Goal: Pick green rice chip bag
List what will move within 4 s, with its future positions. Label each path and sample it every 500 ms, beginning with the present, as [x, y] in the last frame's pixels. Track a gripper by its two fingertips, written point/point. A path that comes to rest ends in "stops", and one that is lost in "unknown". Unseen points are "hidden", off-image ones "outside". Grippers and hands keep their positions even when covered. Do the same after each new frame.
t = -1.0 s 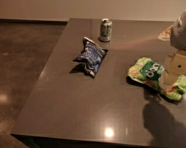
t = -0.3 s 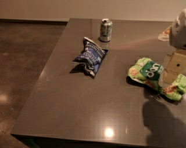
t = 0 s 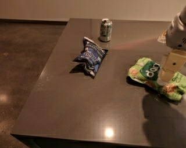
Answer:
green rice chip bag: [158, 79] [158, 79] [158, 79] [158, 79] [158, 78] [158, 75] [156, 68] [155, 60] [156, 53]
robot gripper: [161, 83]/[158, 40] [160, 86]/[161, 46] [160, 88]/[163, 51] [159, 89]/[163, 56] [157, 87]/[160, 65] [155, 83]/[158, 69] [153, 73]/[156, 62] [153, 65]/[155, 55] [153, 58]/[155, 49]

